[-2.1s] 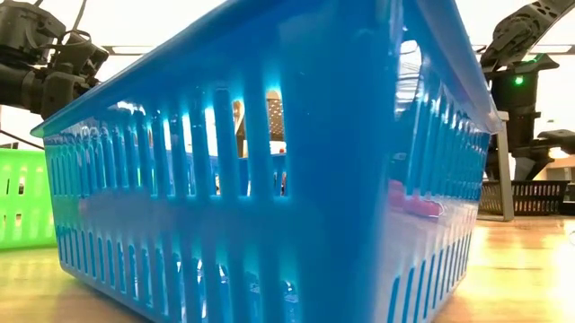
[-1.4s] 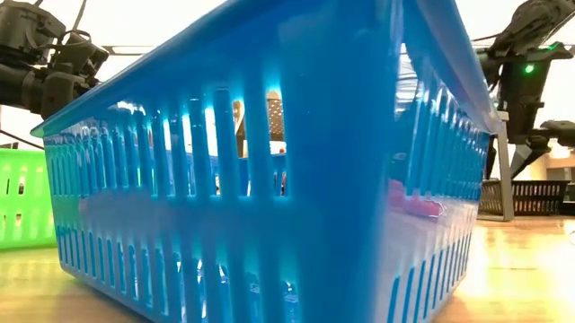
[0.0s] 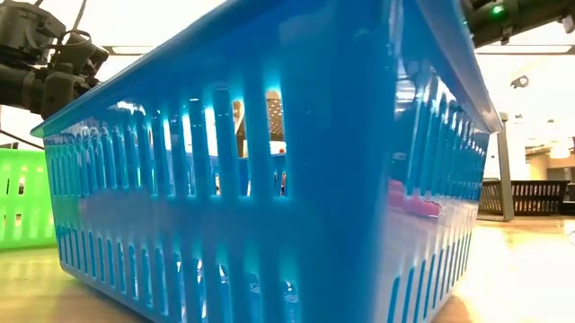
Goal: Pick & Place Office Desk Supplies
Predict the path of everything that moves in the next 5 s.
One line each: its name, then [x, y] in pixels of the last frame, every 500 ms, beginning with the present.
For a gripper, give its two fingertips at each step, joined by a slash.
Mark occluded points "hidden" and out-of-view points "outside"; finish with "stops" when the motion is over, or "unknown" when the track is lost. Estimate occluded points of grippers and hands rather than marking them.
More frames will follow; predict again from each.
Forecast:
left gripper: [155, 126]/[144, 126] [155, 126]/[144, 126] [155, 126]/[144, 126] [155, 126]/[144, 126] [155, 126]/[144, 126] [155, 126]/[144, 126] [155, 126]/[144, 126] [155, 126]/[144, 126] [156, 126]/[145, 126] [173, 130]/[155, 130] [189, 147]/[164, 148]
right gripper: [368, 72]/[379, 84] [355, 61]/[364, 75] [348, 52]/[357, 66] [343, 43]/[352, 57] [340, 36]/[349, 51] [338, 29]/[347, 44] [335, 23]/[344, 37] stops

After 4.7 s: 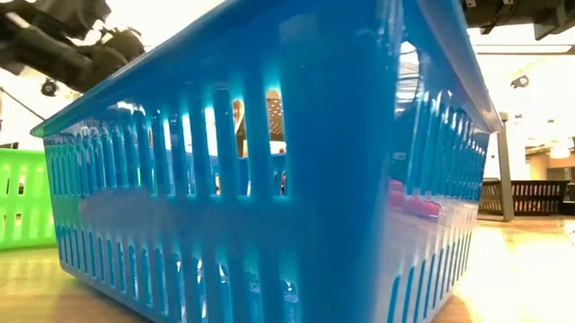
left gripper: [183, 133]/[162, 133] [192, 156]/[165, 158] [183, 181]/[151, 183] [178, 197]/[146, 199] [176, 205]/[151, 206] [171, 206]/[158, 207] [169, 206]/[160, 207] [168, 205]/[161, 206] [184, 178]/[179, 180] [213, 132]/[208, 134] [245, 78]/[239, 80]

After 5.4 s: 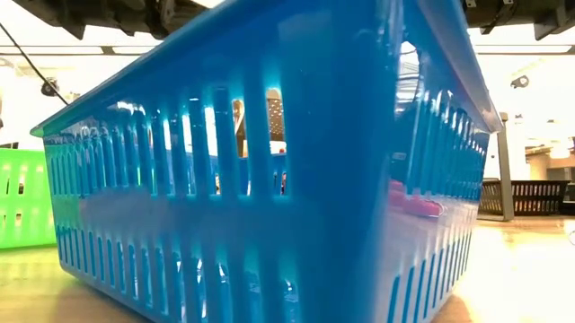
left gripper: [268, 47]/[262, 48] [280, 41]/[274, 42] [287, 36]/[282, 38] [287, 36]/[282, 38] [277, 43]/[271, 45] stops
right gripper: [334, 22]/[343, 36] [334, 22]/[343, 36] [334, 22]/[343, 36] [334, 22]/[343, 36] [331, 29]/[340, 43] [316, 40]/[326, 55] [305, 43]/[314, 57] [295, 37]/[304, 51] [289, 34]/[298, 48] [282, 34]/[291, 48] [270, 34]/[279, 47]

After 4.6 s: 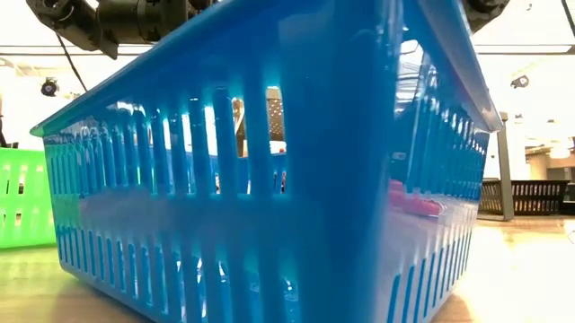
left gripper: [277, 41]/[271, 43] [277, 41]/[271, 43] [277, 41]/[271, 43] [277, 39]/[270, 42] [278, 36]/[269, 40] [279, 33]/[267, 39] [281, 27]/[266, 38] stops
right gripper: [279, 34]/[287, 48] [268, 34]/[277, 47] [270, 36]/[277, 45] [270, 37]/[276, 44] [271, 37]/[275, 42] [277, 40]/[280, 44] [304, 52]/[307, 56] [355, 79]/[358, 82] [417, 112]/[420, 115] [457, 134]/[462, 136] [483, 151]/[487, 152]

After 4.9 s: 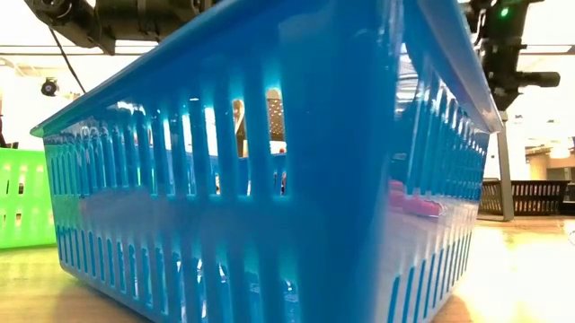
left gripper: [282, 27]/[266, 39] [282, 28]/[266, 40] [282, 28]/[266, 41] [282, 29]/[266, 41] [282, 29]/[266, 41] [282, 29]/[266, 41] [264, 52]/[247, 63] [233, 89]/[214, 97] [203, 120]/[182, 127] [172, 151]/[149, 156] [165, 154]/[142, 160]
right gripper: [483, 147]/[488, 148] [481, 165]/[486, 166] [478, 184]/[483, 185] [475, 198]/[482, 199] [470, 197]/[486, 198] [465, 190]/[488, 192] [450, 157]/[471, 162] [424, 123]/[443, 132] [386, 101]/[405, 111] [349, 79]/[367, 90] [349, 79]/[367, 90]

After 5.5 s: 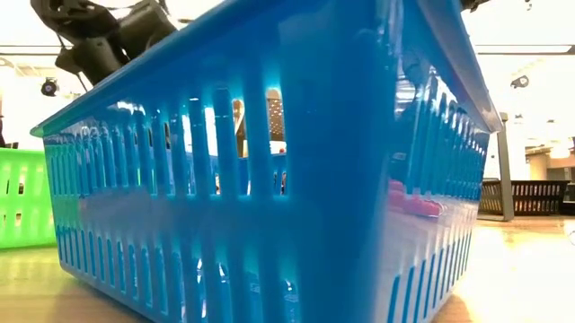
left gripper: [172, 163]/[149, 169] [168, 169]/[149, 173] [163, 174]/[148, 177] [158, 179]/[147, 181] [149, 178]/[140, 180] [151, 178]/[139, 179] [165, 180]/[147, 182] [178, 183]/[155, 185] [182, 185]/[159, 186] [178, 184]/[155, 186] [175, 183]/[152, 185]

